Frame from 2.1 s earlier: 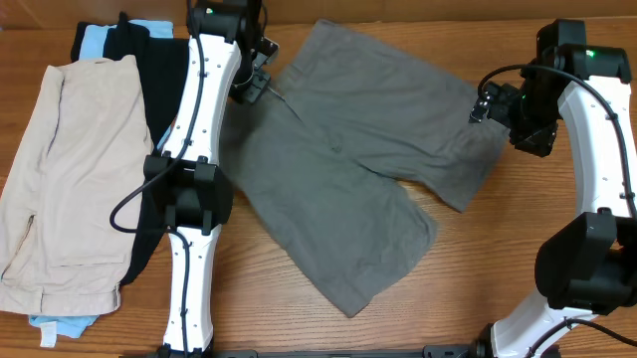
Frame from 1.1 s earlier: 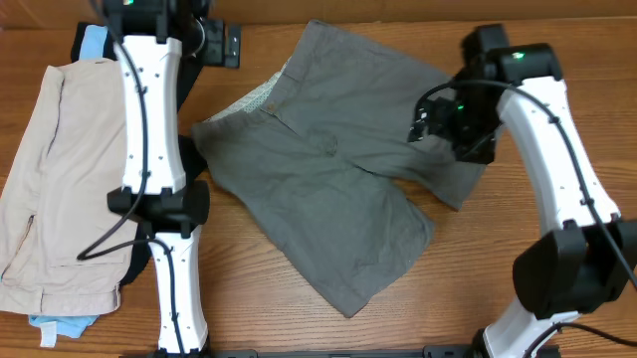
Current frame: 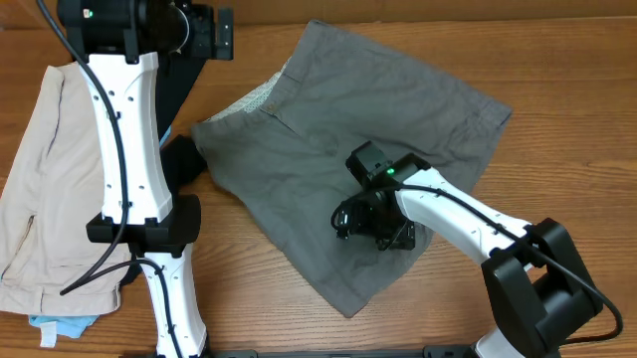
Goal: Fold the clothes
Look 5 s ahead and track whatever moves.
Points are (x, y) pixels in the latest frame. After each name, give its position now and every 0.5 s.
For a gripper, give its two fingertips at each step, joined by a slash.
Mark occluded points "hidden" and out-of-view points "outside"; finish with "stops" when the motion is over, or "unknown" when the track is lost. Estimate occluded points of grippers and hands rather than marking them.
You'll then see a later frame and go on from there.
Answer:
grey shorts: (351, 157) (360, 160) (395, 166) (396, 167) (397, 167) (397, 167) (395, 168) (386, 174) (376, 179) stops
robot's left gripper: (176, 41)/(233, 41) (181, 51)/(236, 50) (181, 51)/(236, 51) (177, 48)/(234, 52) (141, 40)/(211, 47) (176, 141)/(230, 135) (218, 183)/(258, 175) (258, 196)/(258, 196) (234, 218)/(235, 218) (239, 212)/(239, 211) (236, 210)/(236, 210)
robot's right gripper: (345, 237)/(390, 246) (385, 224)/(425, 245) (447, 202)/(479, 234) (471, 168)/(508, 200) (499, 203)/(544, 239) (511, 230)/(550, 280) (470, 229)/(507, 273) (438, 219)/(479, 255) (437, 213)/(477, 249) (446, 225)/(481, 263) (432, 273)/(466, 314)

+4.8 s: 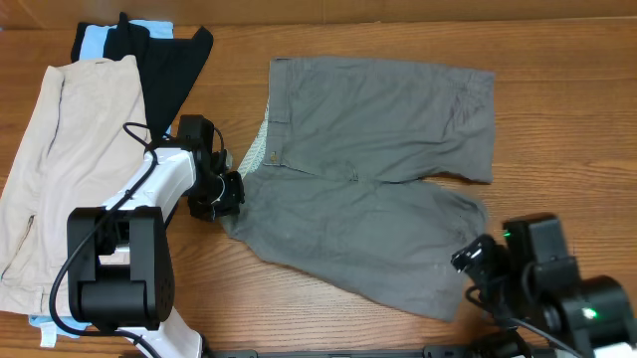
grey shorts: (372, 181) (372, 181) (372, 181) (372, 181) (369, 153) (356, 172) (349, 166) (341, 160) (339, 152) (345, 143) (346, 141)
robot's left gripper: (237, 211)/(237, 211) (236, 209)/(236, 209) (236, 208)/(236, 208) (236, 208)/(236, 208) (229, 174)/(229, 174) (218, 178)/(219, 178) (215, 156)/(216, 156) (222, 115)/(222, 115) (223, 94)/(225, 94) (219, 86)/(220, 86) (213, 110)/(239, 104)
robot's right gripper: (456, 256)/(487, 297) (415, 276)/(449, 314) (408, 293)/(431, 318) (423, 310)/(424, 310) (464, 244)/(465, 244) (487, 242)/(487, 242) (465, 166)/(465, 166) (446, 122)/(446, 123) (439, 104)/(439, 104) (438, 89)/(438, 89) (417, 90)/(459, 103)

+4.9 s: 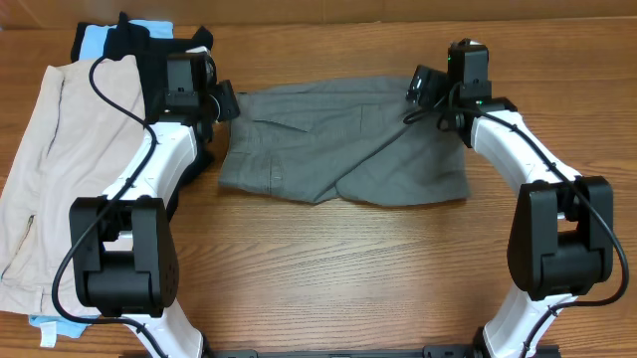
grey shorts: (346, 141) (346, 141) (346, 141) (346, 141) (328, 134) (313, 125) (342, 128) (351, 136) stops
robot's left gripper: (211, 102)/(233, 97) (213, 133)/(256, 133) (222, 140)/(262, 145) (250, 142)/(251, 143) (240, 118)/(242, 118) (234, 87)/(235, 88) (318, 84)/(320, 85) (365, 112)/(368, 113) (370, 114)/(410, 124) (264, 1)/outside (181, 26)/(231, 13)
robot's right gripper: (417, 82)/(458, 96) (419, 103)/(464, 117) (414, 110)/(459, 125) (422, 109)/(449, 117) (417, 125)/(417, 125) (404, 145)/(405, 145) (399, 152)/(400, 152) (409, 120)/(409, 121) (463, 65)/(475, 75) (431, 87)/(468, 106) (363, 99)/(370, 98)

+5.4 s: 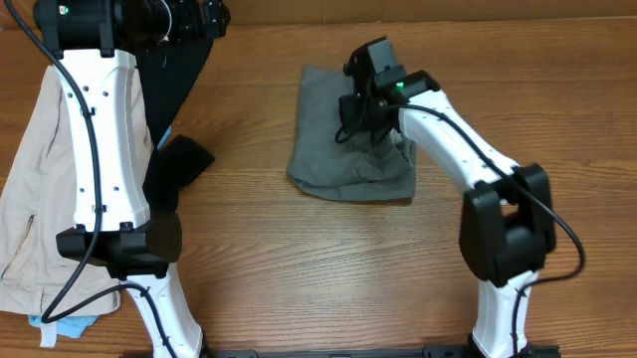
grey shorts: (354, 135) (355, 135) (356, 135) (356, 134) (356, 134) (356, 134) (353, 135) (348, 135) (349, 133) (404, 120) (492, 105)
robot's left gripper: (178, 29)/(228, 16) (178, 31)/(229, 18) (178, 31)/(229, 19) (179, 36)/(229, 24) (179, 39)/(230, 28) stops
robot's right gripper: (351, 118)/(351, 118) (388, 112)/(388, 112) (395, 113)/(395, 113) (410, 125)/(413, 127) (393, 134)/(431, 148) (389, 131)/(427, 144) (382, 132)/(416, 144) (383, 143)/(390, 147) (381, 142)/(384, 144) (440, 127)/(442, 131) (562, 127)/(562, 131)

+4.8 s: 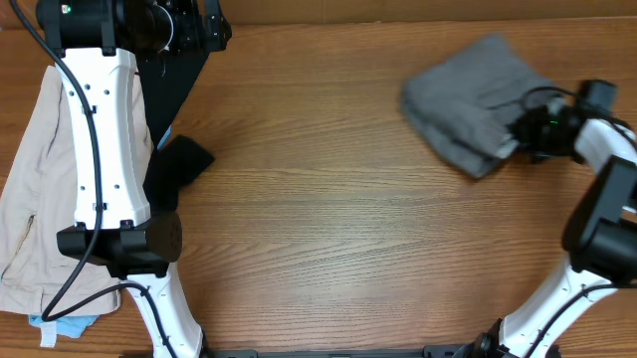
grey shorts: (476, 105) (517, 104) (558, 103) (578, 100) (569, 95) stops
robot's left gripper: (179, 43)/(230, 32) (185, 50)/(234, 39) (190, 54)/(237, 43) (199, 50)/(246, 41) stops
robot's right gripper: (513, 129)/(514, 133) (575, 121)/(575, 126) (601, 135)/(601, 139) (593, 122)/(595, 126) (596, 115)/(598, 119) (622, 122)/(633, 168) (596, 96)/(616, 141) (495, 141)/(533, 161) (502, 145)/(545, 167) (492, 140)/(550, 144) (458, 186)/(511, 182)

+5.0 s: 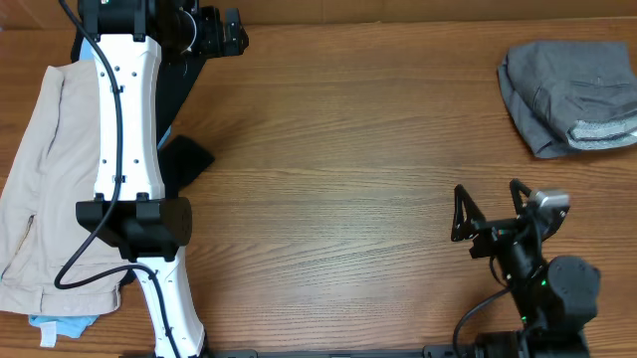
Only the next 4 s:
robot's left gripper: (199, 51)/(247, 41) (199, 51)/(246, 41) (199, 51)/(246, 41) (199, 51)/(246, 41) (199, 51)/(246, 41) (199, 51)/(247, 41) (180, 90)/(235, 84) (172, 127)/(230, 134) (180, 193)/(234, 201)
robot's right gripper: (458, 186)/(511, 182) (455, 196)/(505, 191) (461, 196)/(512, 192) (454, 202)/(504, 200) stops

